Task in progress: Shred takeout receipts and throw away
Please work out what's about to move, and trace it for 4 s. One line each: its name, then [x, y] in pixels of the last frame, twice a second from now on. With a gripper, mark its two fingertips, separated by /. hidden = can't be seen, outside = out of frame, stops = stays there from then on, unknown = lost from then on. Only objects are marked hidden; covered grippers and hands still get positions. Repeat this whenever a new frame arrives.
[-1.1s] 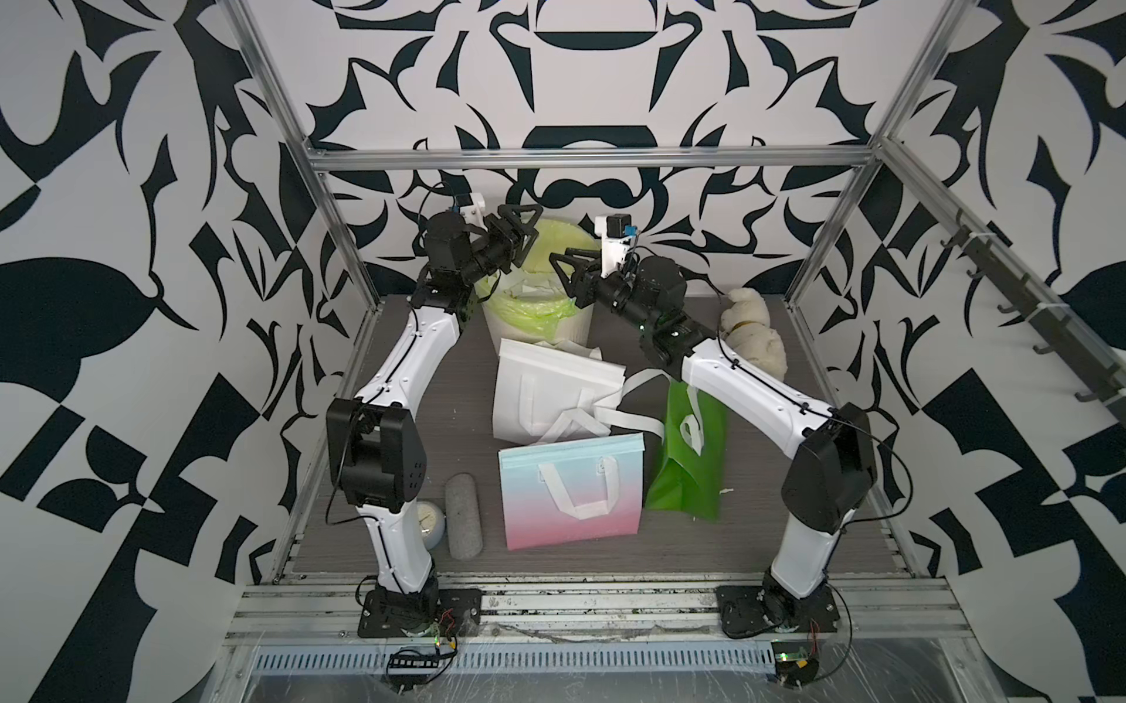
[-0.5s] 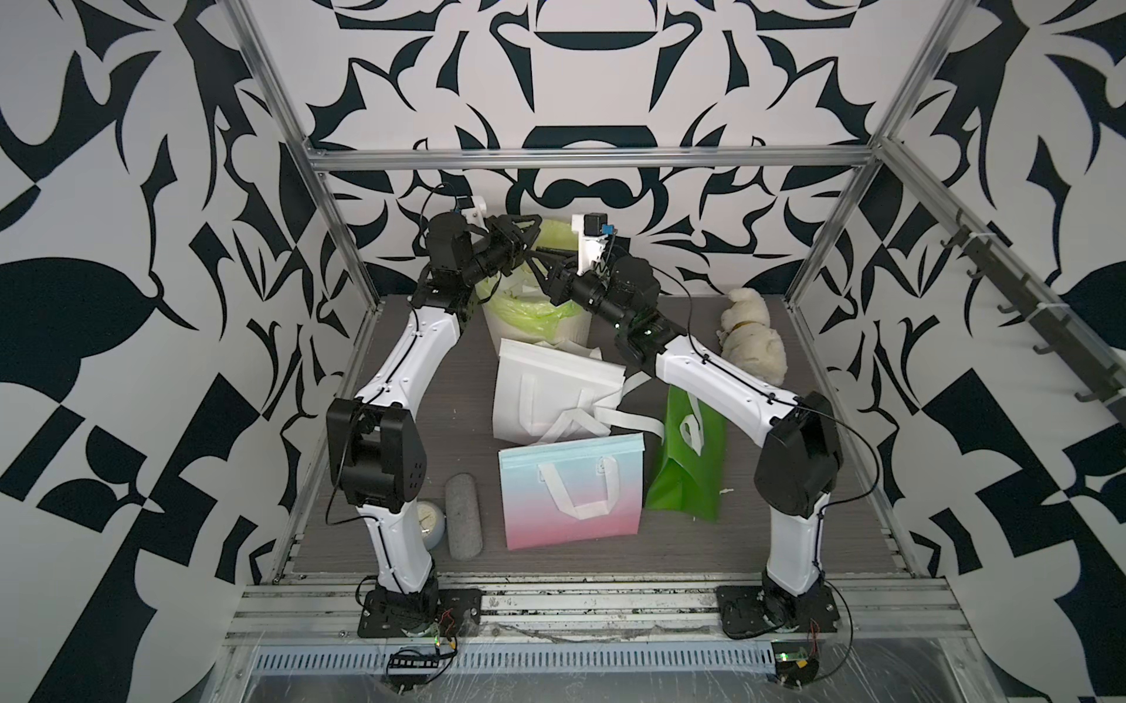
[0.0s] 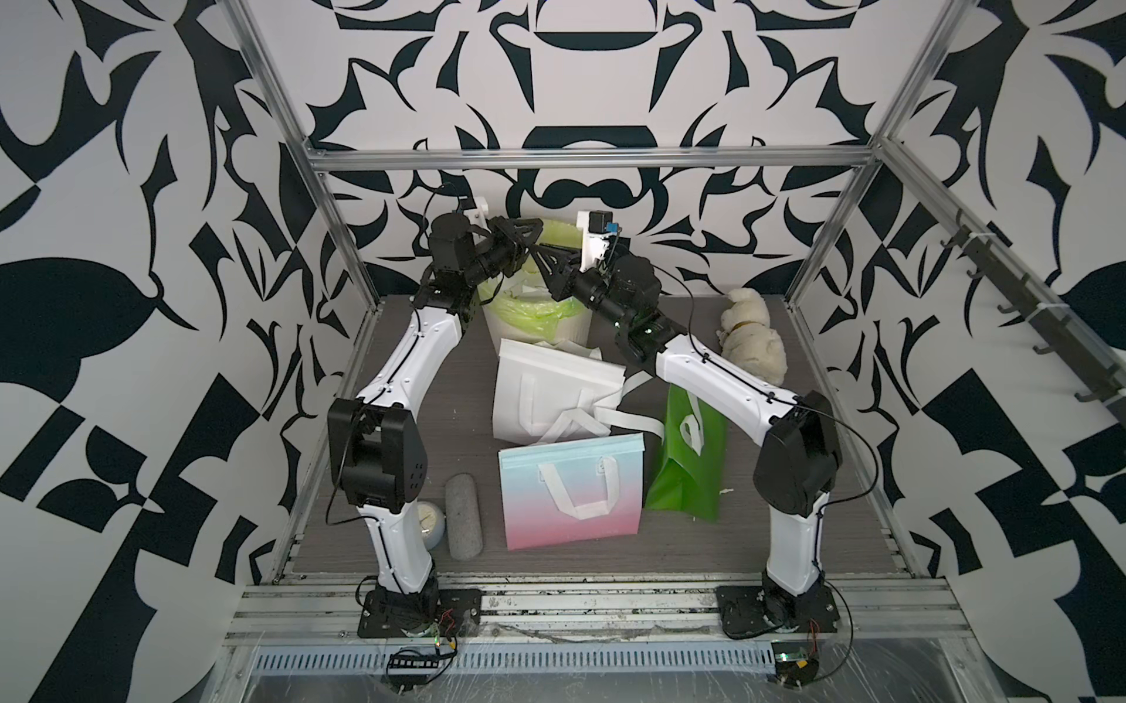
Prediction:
robot's left gripper: [541, 226]/[542, 222] [543, 229]/[545, 224] [543, 230]/[545, 224] [544, 229]/[546, 222] [536, 228]/[542, 215] [488, 258]/[526, 272] [412, 368]/[461, 362] [392, 417]/[440, 404] [394, 411]/[437, 399]
robot's right gripper: [532, 249]/[538, 247] [529, 247]/[535, 245] [528, 250]/[531, 249] [527, 255]/[527, 255] [531, 272]/[534, 271] [643, 307]/[666, 295] [711, 391]/[768, 384] [747, 413]/[799, 422] [732, 413]/[776, 421]

